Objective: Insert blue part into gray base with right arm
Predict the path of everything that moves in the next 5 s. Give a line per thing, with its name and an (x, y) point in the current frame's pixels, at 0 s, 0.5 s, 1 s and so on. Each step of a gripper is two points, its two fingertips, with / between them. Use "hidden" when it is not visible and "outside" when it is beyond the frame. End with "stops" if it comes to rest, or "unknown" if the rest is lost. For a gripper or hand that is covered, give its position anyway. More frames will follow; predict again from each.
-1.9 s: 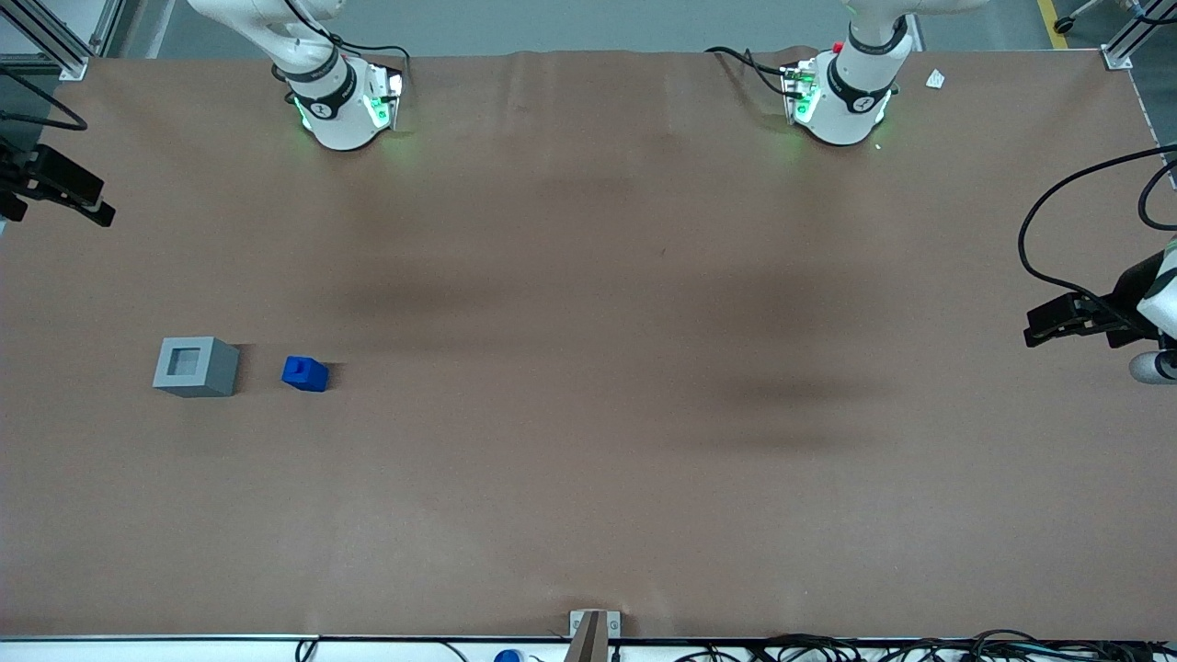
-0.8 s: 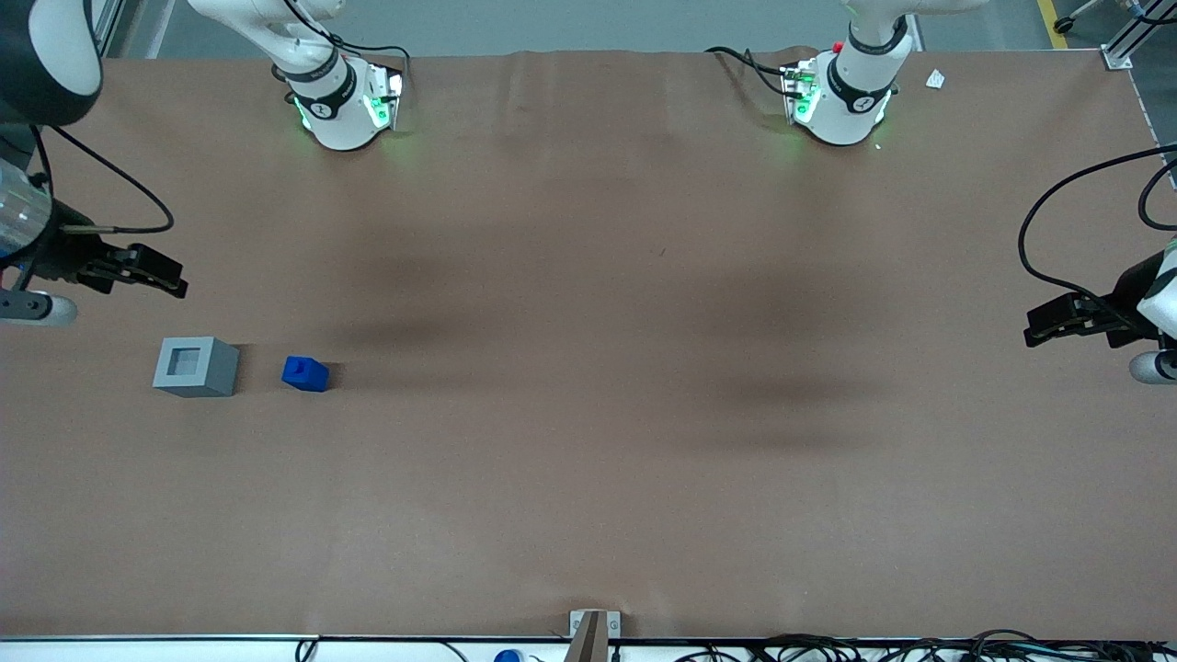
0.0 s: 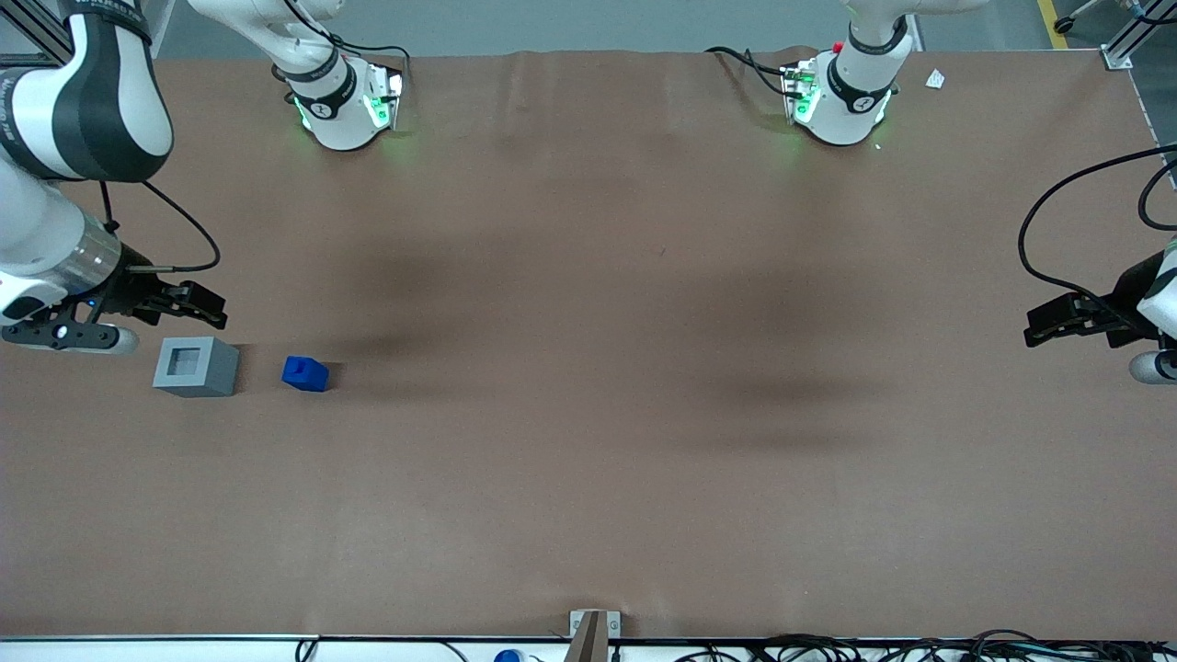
gripper: (160, 320)/(221, 323) (178, 328)/(237, 331) (185, 329)/(242, 333) (185, 330)/(242, 333) (185, 330)/(242, 333) (192, 334)/(248, 338) (216, 350)/(269, 353) (245, 362)/(295, 365) (260, 369)/(308, 372) (269, 369)/(316, 372) (273, 370)/(318, 373)

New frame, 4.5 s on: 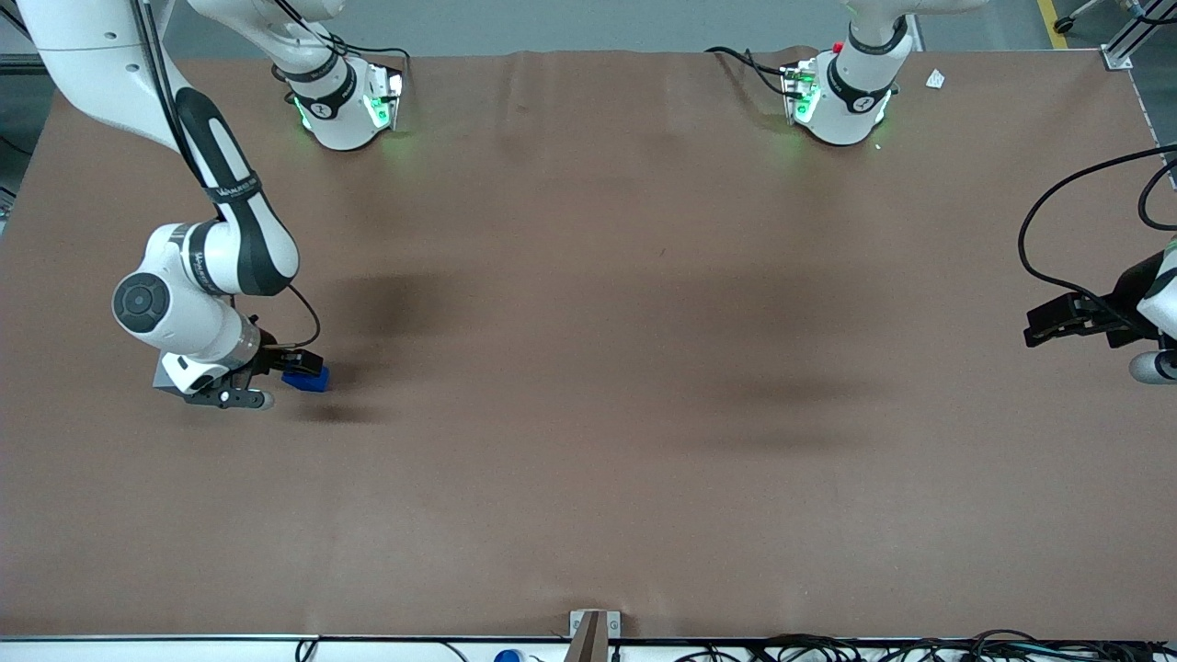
blue part: (305, 373) (305, 373) (304, 373) (282, 376) (234, 370) (187, 357) (159, 353) (162, 356) stops
gripper: (269, 369)/(316, 372) (273, 370)/(318, 373) (286, 371)/(311, 373) (272, 373)/(298, 374) (214, 364)/(241, 366) (166, 353)/(194, 353) (140, 351)/(168, 350) (138, 355)/(166, 355) (148, 358)/(175, 358) stops

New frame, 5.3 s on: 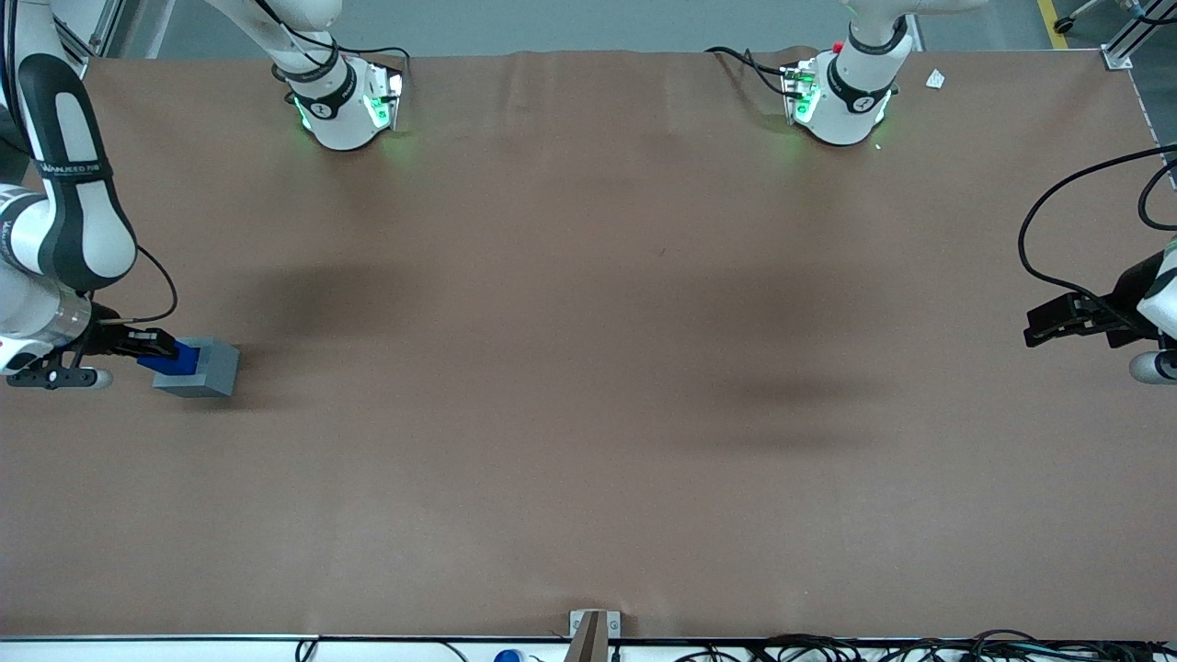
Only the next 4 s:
gripper: (149, 355)/(175, 354) (151, 351)/(177, 351) (152, 350)/(178, 350) (134, 356)/(175, 356) (121, 349)/(175, 346) (125, 321)/(186, 319) (89, 283)/(158, 279) (49, 230)/(124, 224) (39, 221)/(114, 218)

